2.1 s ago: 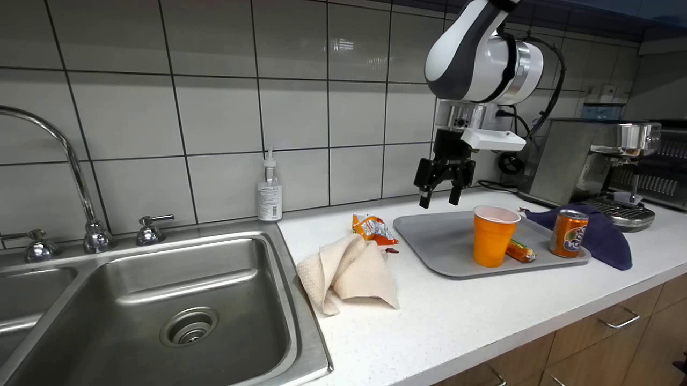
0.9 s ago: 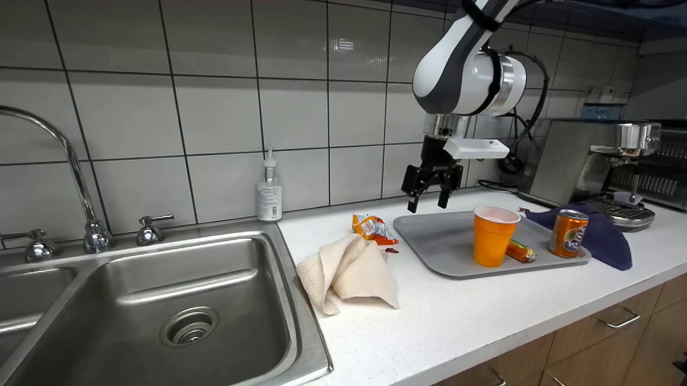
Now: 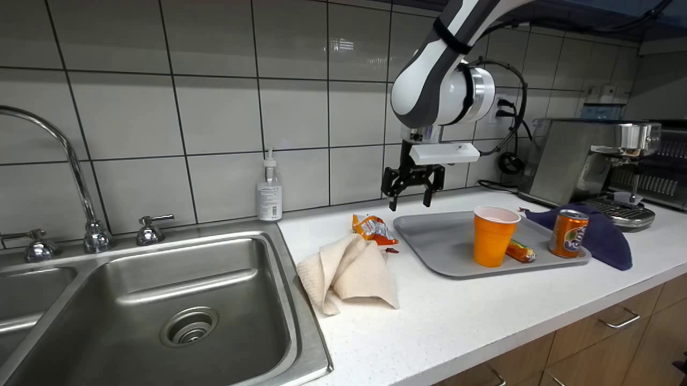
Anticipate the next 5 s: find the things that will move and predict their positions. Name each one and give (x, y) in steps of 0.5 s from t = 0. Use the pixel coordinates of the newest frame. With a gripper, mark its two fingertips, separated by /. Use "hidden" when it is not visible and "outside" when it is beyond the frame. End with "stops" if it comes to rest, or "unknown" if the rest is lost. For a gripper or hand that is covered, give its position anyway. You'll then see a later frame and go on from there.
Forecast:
gripper: (425, 206)/(394, 210) (419, 209)/(386, 212) (414, 213)/(380, 214) (407, 213)/(373, 212) (399, 214)/(366, 212) (394, 219)/(362, 216) (391, 220)/(360, 216) (386, 221)/(363, 217) (376, 220)/(371, 220) stops

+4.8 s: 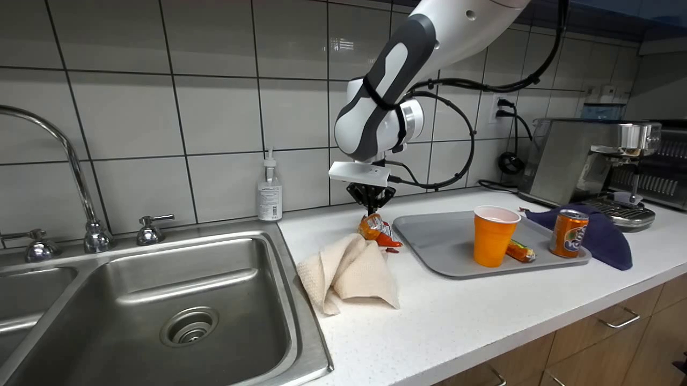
gripper: (372, 217)/(372, 217) (378, 218)/(367, 216) (386, 212)/(359, 208) (386, 207)/(356, 202) (391, 207)/(359, 203) (401, 206)/(368, 202) (410, 211)/(376, 208) (411, 214)/(378, 211) (411, 218)/(378, 215) (408, 219)/(375, 216) (404, 218)/(372, 215)

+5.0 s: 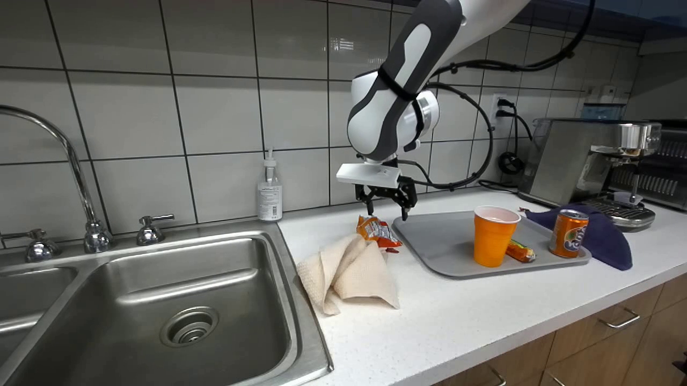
orange chip bag: (377, 232) (377, 232) (377, 232) (377, 233) (383, 235) (379, 233) (375, 231) (373, 219) (382, 214) (395, 213) (407, 211)
gripper: (404, 218)/(372, 215) (404, 219)/(372, 216) (404, 220)/(372, 217) (398, 223)/(379, 221) (388, 224)/(388, 224) (385, 225)/(384, 225) (380, 220)/(380, 220) (379, 209)/(379, 209) (385, 199)/(385, 199) (397, 196)/(397, 196) (413, 200)/(413, 200)

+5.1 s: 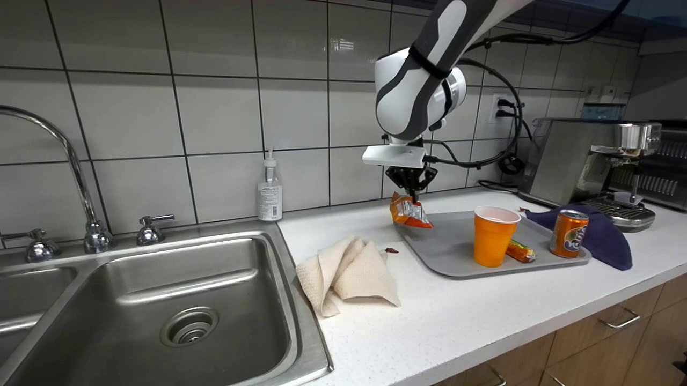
orange chip bag: (409, 211) (421, 213) (429, 216) (432, 219) (433, 223) (434, 227) stops
gripper: (415, 201)/(414, 201) (428, 203)/(427, 203) (436, 206)/(436, 206) (439, 207)/(438, 207) (448, 207)/(430, 205) (452, 199)/(419, 196) (447, 193)/(413, 191) (453, 189)/(416, 188) (462, 190)/(422, 190) (474, 194)/(430, 195) (491, 199)/(442, 201)

